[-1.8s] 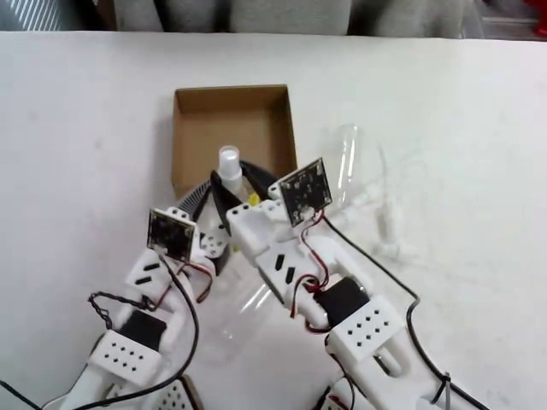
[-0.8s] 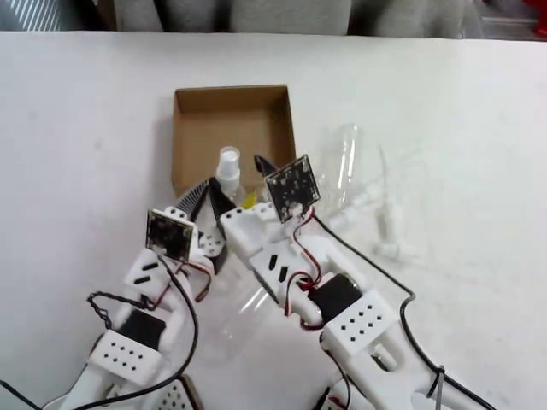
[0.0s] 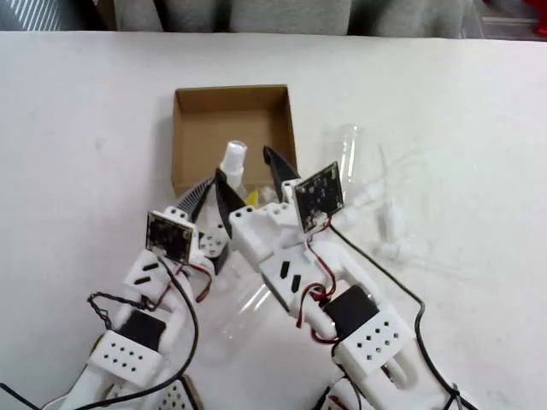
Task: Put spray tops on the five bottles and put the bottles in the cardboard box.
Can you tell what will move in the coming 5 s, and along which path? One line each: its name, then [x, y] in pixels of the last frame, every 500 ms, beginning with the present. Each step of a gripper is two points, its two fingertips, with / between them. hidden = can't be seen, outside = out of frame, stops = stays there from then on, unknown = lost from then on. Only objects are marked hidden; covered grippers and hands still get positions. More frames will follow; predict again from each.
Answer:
clear bottle with white spray top: [224, 190] [224, 190] [224, 190] [224, 190] [224, 189] [207, 165] [190, 141] [178, 112] [185, 63] [197, 61] [196, 69]
left gripper: [215, 177]/[257, 190] [215, 177]/[257, 190] [216, 177]/[256, 191] [216, 177]/[256, 192] [215, 179]/[254, 195] [190, 152]/[240, 162] [164, 126]/[225, 130] [148, 95]/[214, 95] [169, 44]/[216, 49] [182, 48]/[222, 52] [181, 54]/[220, 58]
right gripper: [218, 169]/[266, 147] [226, 167]/[275, 143] [253, 151]/[264, 146] [261, 145]/[268, 145] [243, 150]/[250, 150] [257, 145]/[264, 144] [272, 140]/[279, 137] [284, 136]/[291, 132] stops

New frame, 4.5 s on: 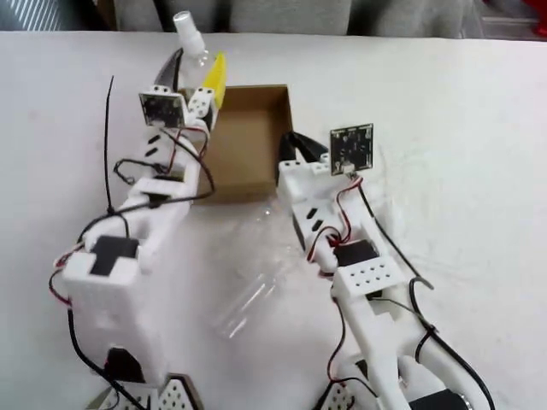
clear bottle with white spray top: [197, 61] [196, 69] [196, 76] [196, 83] [197, 83] [199, 89] stops
left gripper: [182, 48]/[222, 52] [181, 54]/[220, 58] [181, 61]/[218, 63] [180, 67]/[215, 68] [182, 67]/[217, 68] [185, 76]/[228, 80] [185, 78]/[230, 83] [183, 76]/[229, 82] [177, 82]/[226, 90] [164, 106]/[217, 117] [152, 119]/[169, 123]

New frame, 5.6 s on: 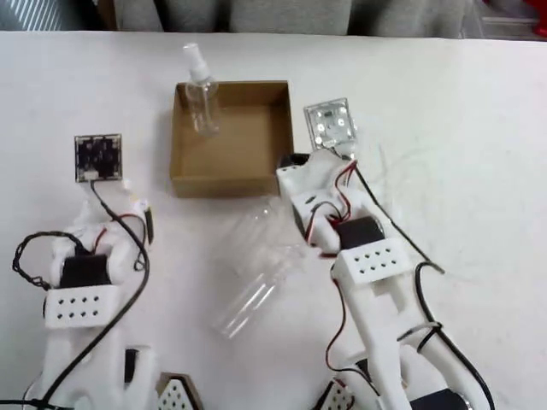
clear bottle with white spray top: [201, 91] [201, 91] [201, 91] [203, 91] [206, 90] [206, 90] [205, 89] [205, 90] [201, 98] [199, 105] [197, 112]
cardboard box: [232, 139] [232, 139] [232, 139] [233, 140] [233, 141] [231, 143] [229, 144] [227, 144] [227, 151] [227, 158] [227, 163]
clear plastic bottle: [248, 236] [248, 236] [248, 236] [248, 236] [247, 238] [246, 241] [245, 244] [244, 245] [244, 249] [244, 254] [244, 258]
left gripper: [113, 190]/[122, 190] [102, 195]/[111, 195] [90, 197]/[99, 197] [82, 196]/[91, 196] stops
right gripper: [286, 159]/[294, 155] [293, 170]/[302, 166] [296, 178]/[307, 174] [291, 182]/[305, 176] [284, 184]/[301, 177] [280, 184]/[298, 176] [276, 184]/[294, 175] [274, 184]/[291, 174] [278, 185]/[290, 176] [281, 188]/[290, 180] [282, 192]/[291, 185]

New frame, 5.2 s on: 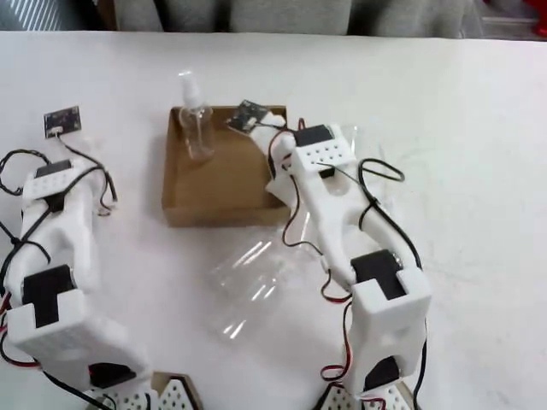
left gripper: [82, 196]/[91, 196] [82, 196]/[91, 196] [82, 196]/[91, 196] [82, 196]/[91, 196] [84, 188]/[100, 191] [86, 179]/[109, 186] [140, 202]/[164, 217] [228, 244]/[249, 271] [233, 242]/[256, 269] [239, 240]/[263, 267] [243, 239]/[268, 265]
right gripper: [283, 195]/[291, 187] [281, 195]/[299, 179] [281, 182]/[305, 167] [320, 192]/[340, 184] [352, 221]/[369, 217] [385, 251]/[397, 250] [398, 262]/[409, 263] stops

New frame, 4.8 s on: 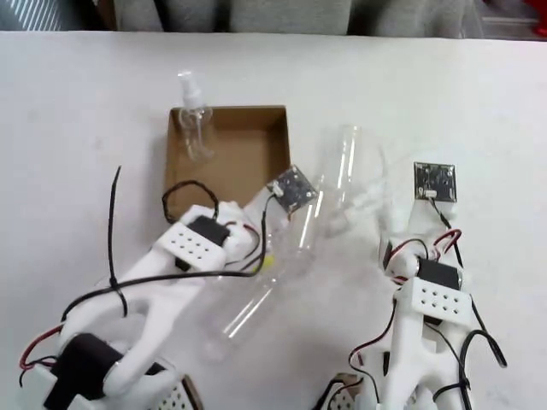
clear plastic bottle: [244, 261] [244, 260] [231, 265] [186, 271] [158, 276] [155, 277] [155, 275] [155, 272] [156, 269] [159, 267] [161, 266]
left gripper: [242, 239]/[268, 266] [244, 238]/[268, 263] [234, 245]/[255, 271] [181, 254]/[206, 277] [148, 260]/[174, 283] [148, 261]/[171, 285] [151, 258]/[177, 282] [156, 251]/[187, 278] [159, 246]/[193, 274] stops

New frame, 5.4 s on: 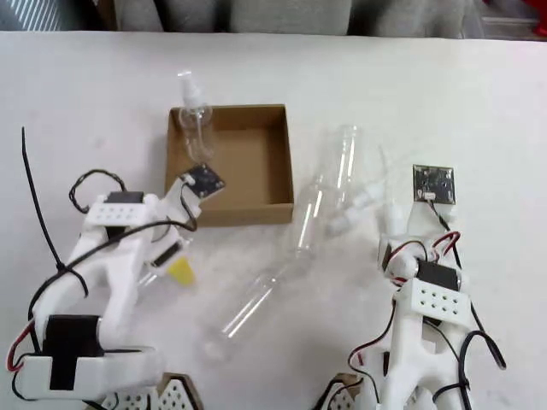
clear plastic bottle: [161, 266] [150, 265] [141, 270] [132, 276] [129, 277] stops
left gripper: [161, 243]/[191, 282] [154, 244]/[183, 273] [144, 243]/[176, 264] [135, 242]/[170, 254] [131, 240]/[166, 250] stops
right gripper: [397, 265]/[407, 266] [397, 265]/[407, 266] [412, 262]/[424, 261] [427, 259]/[441, 256] [405, 255]/[425, 238] [405, 258]/[418, 235] [407, 260]/[414, 243] [434, 269]/[443, 256] [438, 275]/[449, 264] [434, 280]/[446, 271] [431, 285]/[444, 278]

